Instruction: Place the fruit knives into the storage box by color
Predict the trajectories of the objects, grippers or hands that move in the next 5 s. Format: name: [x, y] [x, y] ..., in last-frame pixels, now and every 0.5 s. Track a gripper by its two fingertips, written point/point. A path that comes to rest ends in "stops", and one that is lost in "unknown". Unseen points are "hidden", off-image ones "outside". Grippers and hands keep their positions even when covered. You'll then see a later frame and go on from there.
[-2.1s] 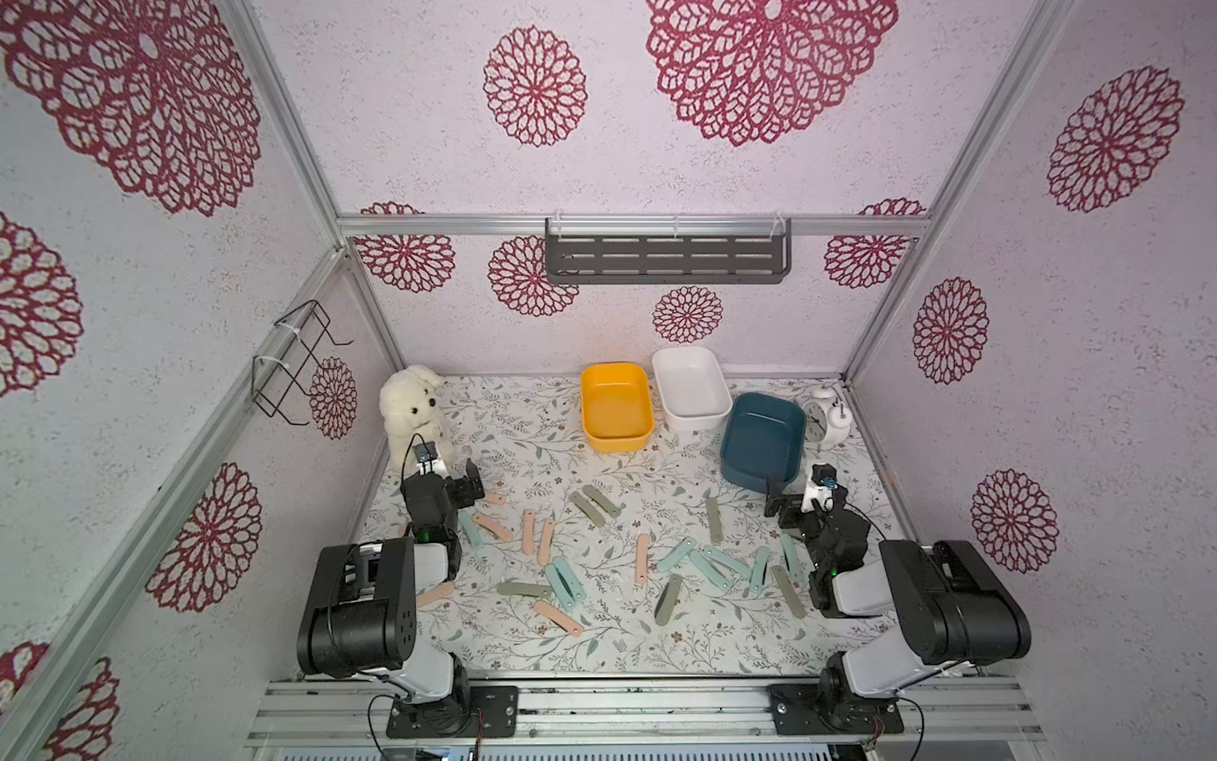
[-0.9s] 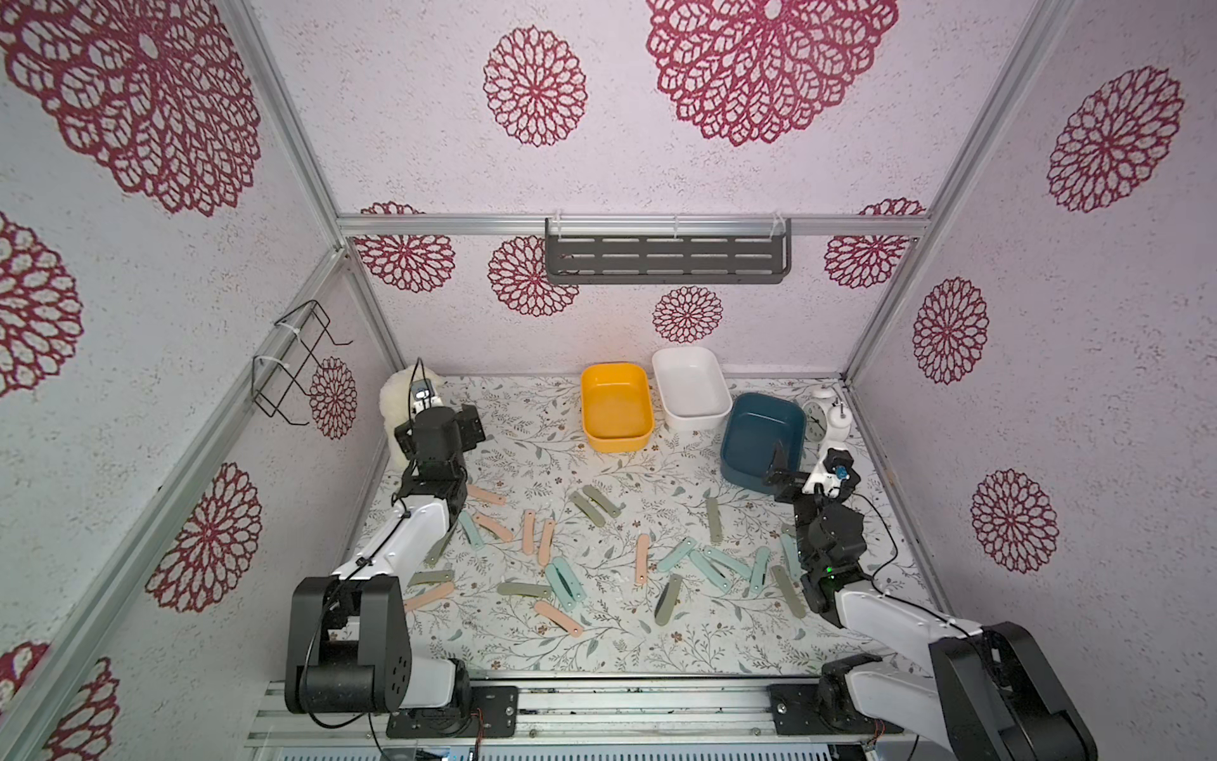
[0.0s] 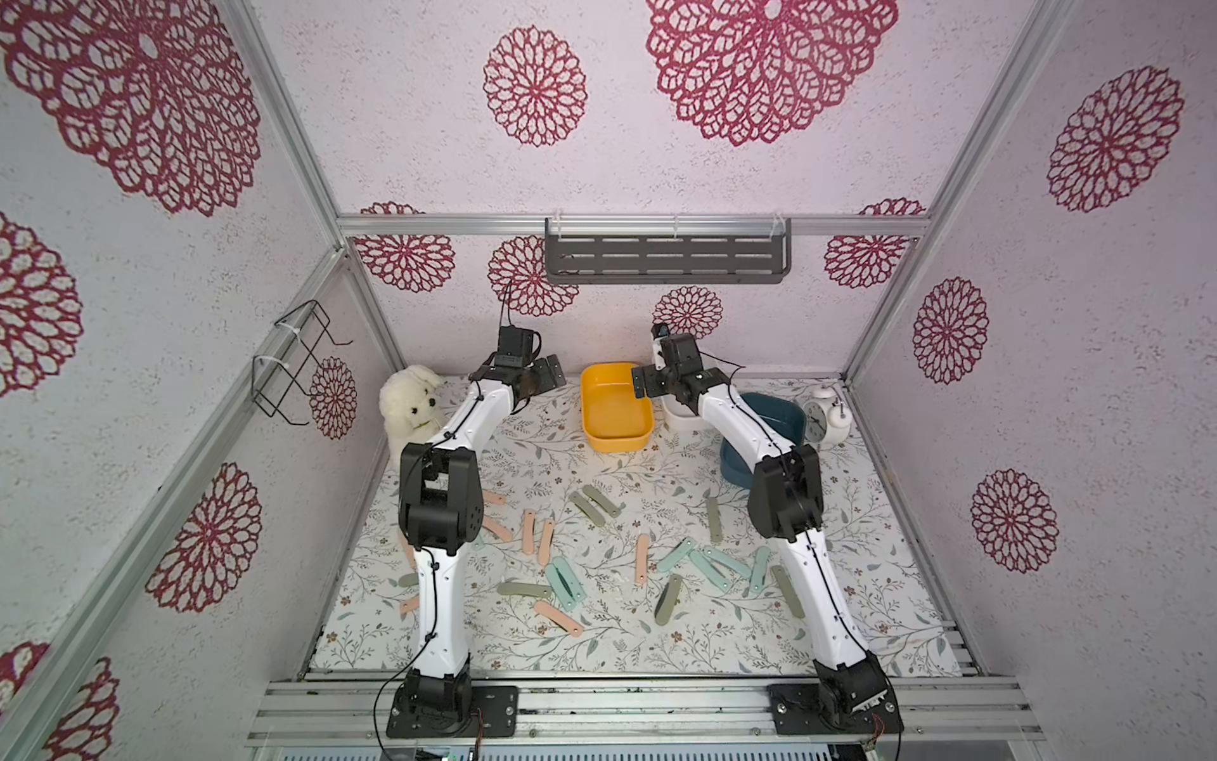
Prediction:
robot's left gripper: [521, 385]/[558, 371] [537, 405]/[571, 389] [541, 411]/[574, 394] [540, 419]/[573, 401] [538, 416]/[572, 398] [539, 415]/[573, 396] [553, 405]/[589, 388] [555, 410]/[593, 395] [553, 415]/[592, 402] stops
robot's right gripper: [636, 376]/[674, 368] [637, 396]/[672, 390] [632, 406]/[666, 400] [626, 415]/[655, 409] [630, 431]/[652, 426] [629, 423]/[659, 415] [719, 397]/[755, 395] [778, 459]/[809, 468] [782, 459]/[792, 462] [783, 441]/[792, 442] [778, 421]/[791, 421]

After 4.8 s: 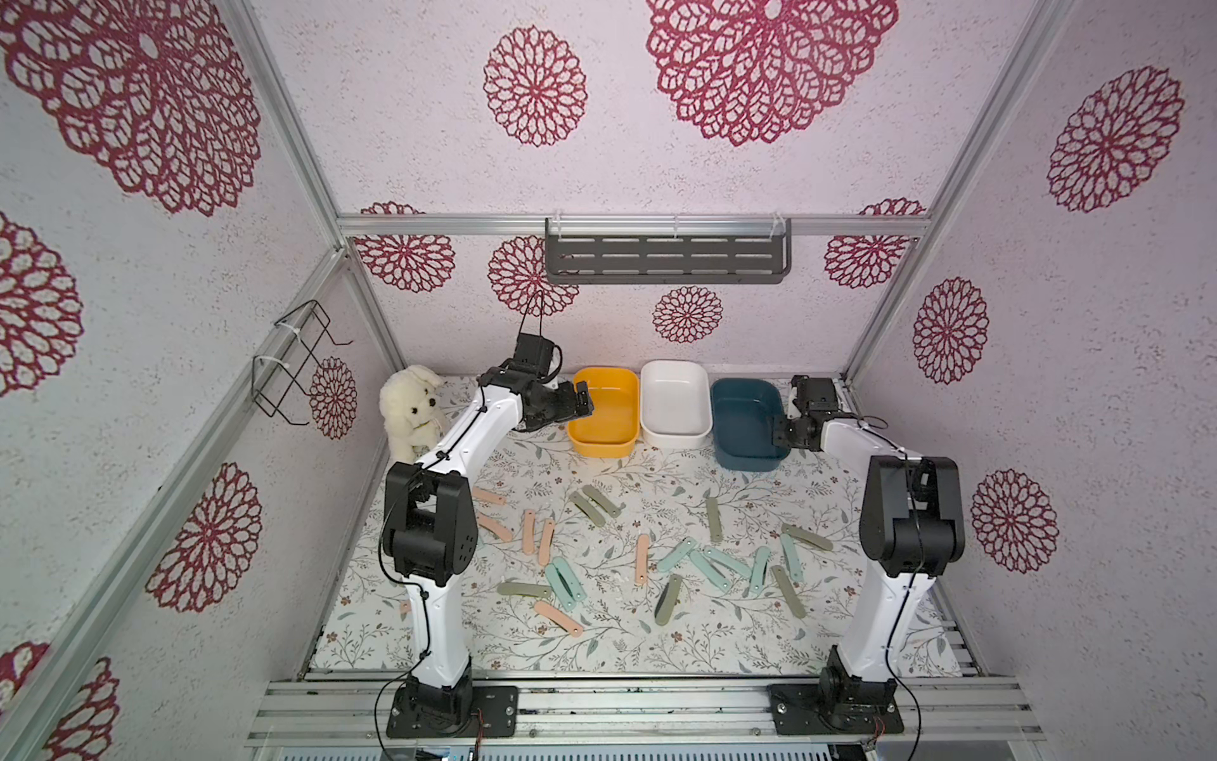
olive green fruit knife: [713, 517] [713, 517] [713, 517] [713, 517] [713, 517] [713, 517] [713, 517] [713, 517] [713, 517] [716, 516] [714, 482]
robot's left gripper: [553, 418]/[592, 407] [547, 435]/[587, 424] [543, 451]/[584, 439] [543, 477]/[584, 464] [544, 476]/[585, 463] [547, 475]/[588, 461] [535, 486]/[579, 473] [533, 509]/[577, 496] [534, 507]/[578, 495] [539, 500]/[583, 487] [561, 473]/[603, 460]
robot's right gripper: [780, 432]/[790, 433] [770, 406]/[794, 407] [742, 427]/[783, 426] [722, 504]/[762, 502] [724, 464]/[761, 465] [723, 447]/[760, 449] [716, 474]/[752, 474] [705, 514]/[728, 514] [706, 515]/[721, 514] [709, 507]/[720, 507] [708, 471]/[718, 471]

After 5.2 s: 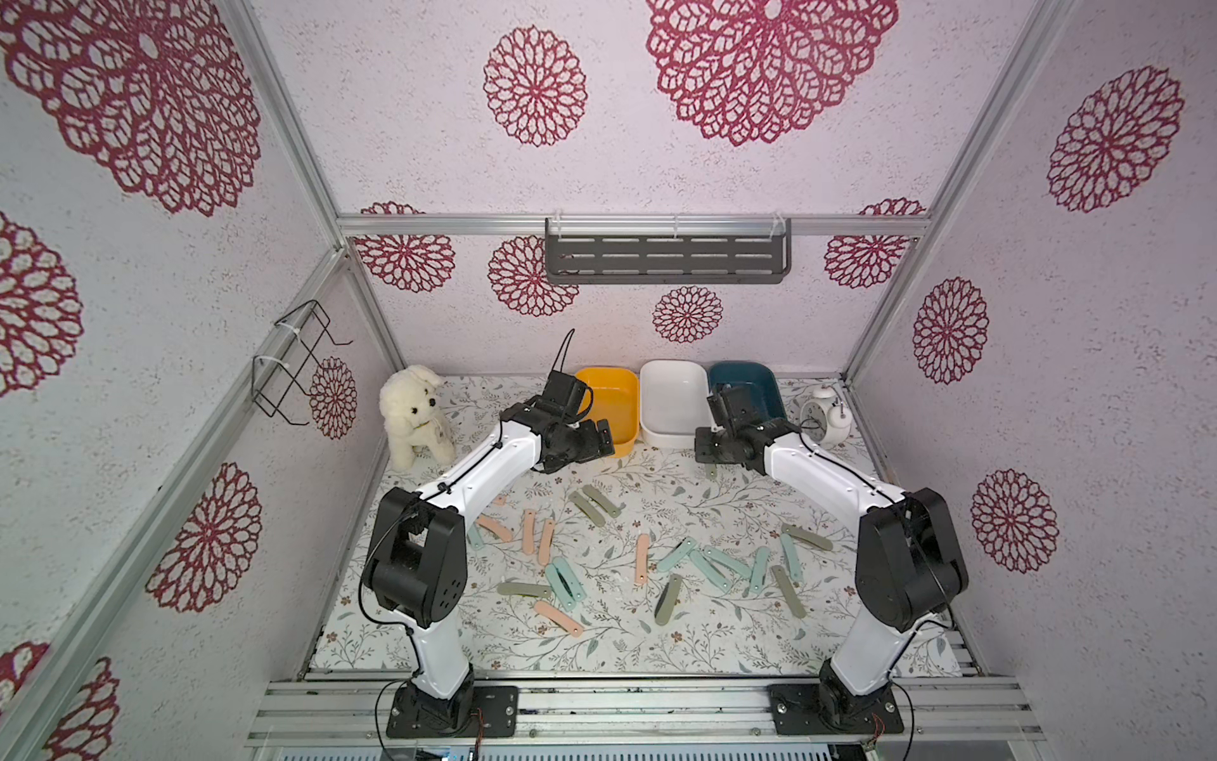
olive green fruit knife: [711, 460] [691, 417] [679, 403] [674, 410] stops
peach fruit knife: [546, 542] [546, 542] [546, 542] [546, 542] [546, 542] [546, 542] [546, 543] [547, 544] [547, 546] [564, 500] [584, 441]
robot's left gripper: [570, 459]/[612, 446] [578, 433]/[619, 421] [571, 439]/[613, 428] [563, 448]/[605, 437] [552, 458]/[595, 446] [540, 491]/[584, 480] [535, 515]/[576, 510] [541, 542]/[565, 540] [544, 552]/[556, 551] [551, 527]/[562, 526] [579, 442]/[588, 442]
robot's right gripper: [703, 446]/[714, 446] [683, 407]/[693, 406] [672, 387]/[681, 387] [669, 400]/[678, 400] [666, 404]/[686, 404] [646, 392]/[681, 387] [657, 394]/[705, 382] [667, 464]/[713, 451] [665, 463]/[711, 450] [664, 460]/[709, 448] [669, 446]/[715, 437]

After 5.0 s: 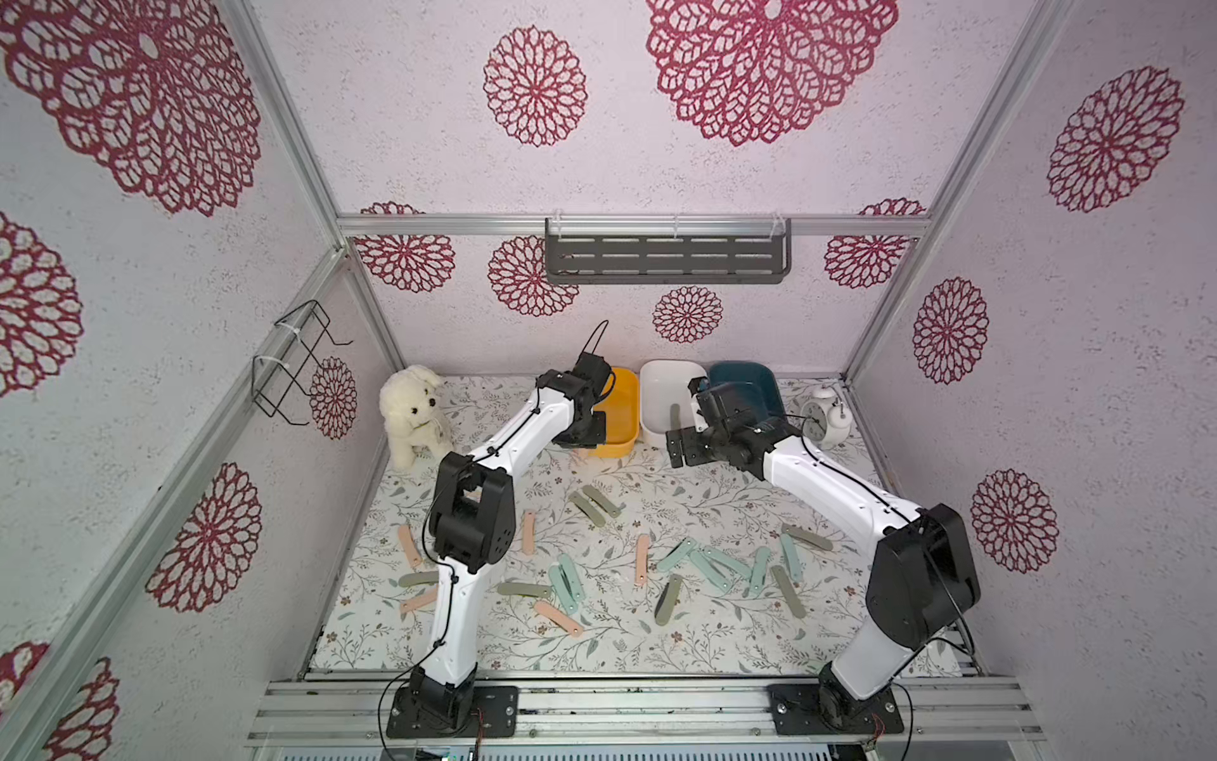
peach fruit knife: [584, 441] [593, 431] [597, 421] stops
peach fruit knife: [527, 531] [527, 531] [527, 531] [527, 531] [527, 531] [527, 531] [526, 532] [525, 540] [524, 534] [542, 493] [576, 438]
robot's left gripper: [579, 442]/[588, 442] [587, 424]/[596, 425] [589, 420]/[598, 421] [587, 415]/[606, 416] [573, 407]/[612, 402] [523, 517]/[568, 511] [511, 552]/[543, 545] [515, 545]/[535, 541] [520, 541]/[530, 539] [538, 493]/[549, 492] [573, 425]/[583, 425]
robot's right gripper: [669, 446]/[715, 437] [667, 447]/[710, 438] [666, 456]/[709, 447] [666, 460]/[709, 451] [665, 479]/[708, 466] [645, 527]/[685, 507] [629, 528]/[669, 508] [629, 525]/[669, 505] [629, 519]/[669, 499] [621, 500]/[662, 481] [643, 480]/[685, 466]

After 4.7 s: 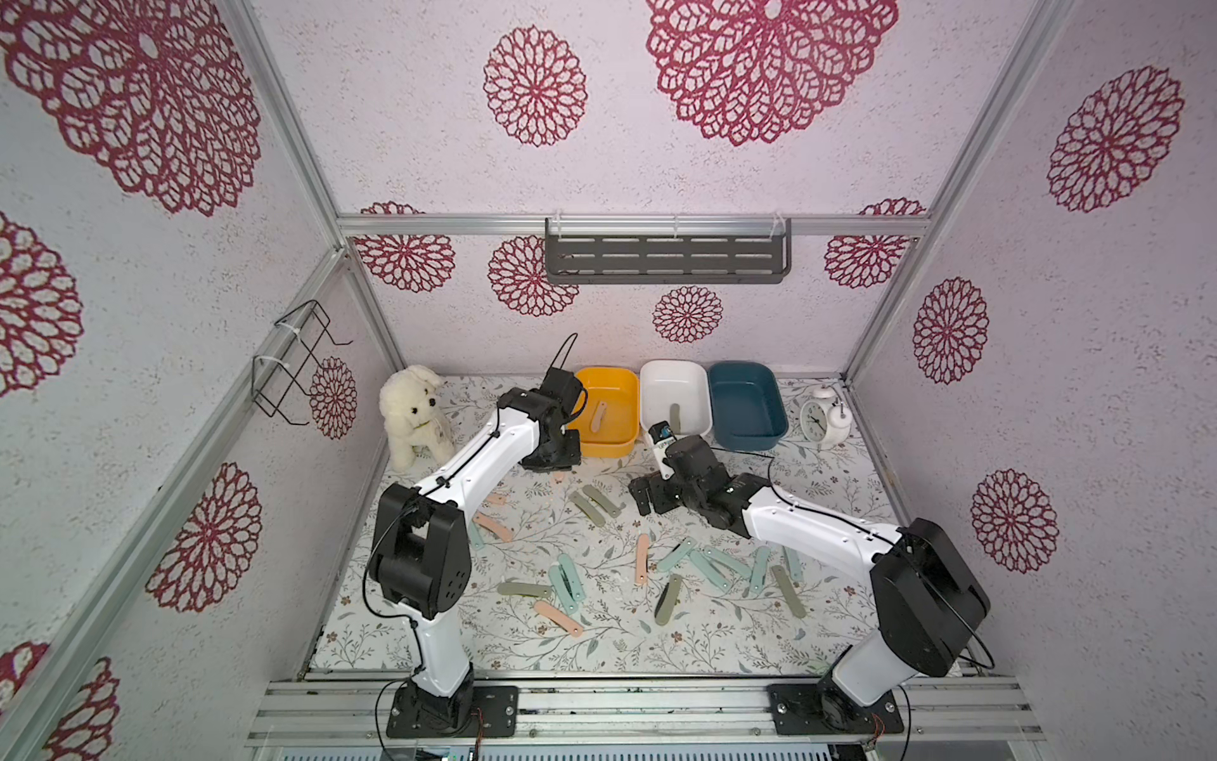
peach fruit knife: [555, 468] [590, 419] [601, 420] [607, 419] stops
robot's left gripper: [553, 465]/[563, 464] [581, 414]/[590, 414] [588, 416]/[597, 417] [592, 412]/[601, 412] [592, 409]/[608, 410] [582, 406]/[619, 404] [580, 473]/[626, 470] [585, 479]/[630, 478] [584, 491]/[629, 488] stops
robot's right gripper: [631, 488]/[673, 471] [646, 480]/[688, 467] [652, 487]/[693, 474] [653, 485]/[693, 473] [652, 485]/[693, 473] [656, 496]/[698, 487] [701, 530]/[750, 534] [727, 572]/[759, 574] [727, 566]/[758, 565] [720, 553]/[750, 551] [715, 546]/[742, 544]

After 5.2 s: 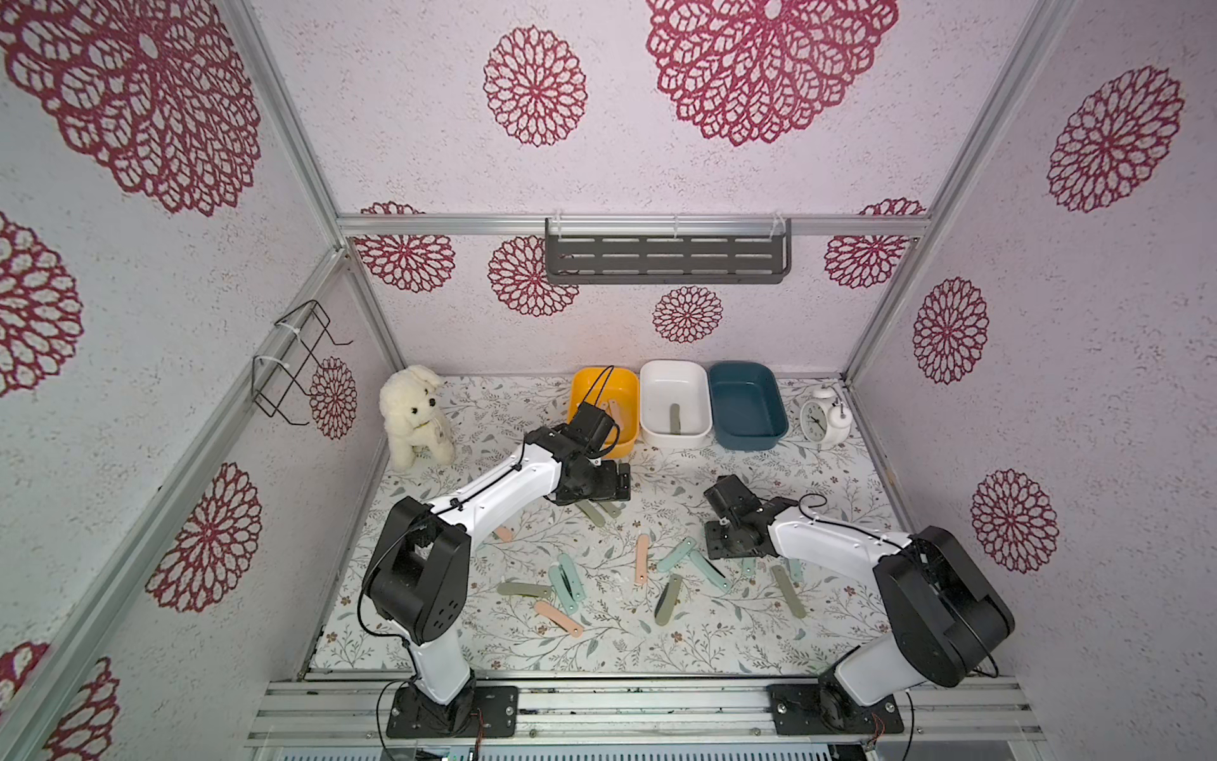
mint fruit knife: [726, 546] [726, 535] [725, 524] [724, 514] [739, 444] [747, 409] stops
robot's left gripper: [582, 496]/[627, 492] [582, 498]/[627, 494] [578, 497]/[623, 493] [574, 475]/[620, 468] [581, 455]/[626, 448] [580, 454]/[623, 447] [578, 458]/[622, 451] [575, 469]/[620, 462] [582, 525]/[629, 522] stops
robot's right gripper: [711, 545]/[736, 543] [720, 557]/[734, 556] [719, 555]/[731, 554] [714, 511]/[725, 512] [735, 436]/[746, 438] [748, 413]/[757, 414] [742, 404]/[756, 405] [750, 420]/[775, 422] [741, 531]/[768, 533] [737, 537]/[760, 541] [742, 537]/[755, 539]

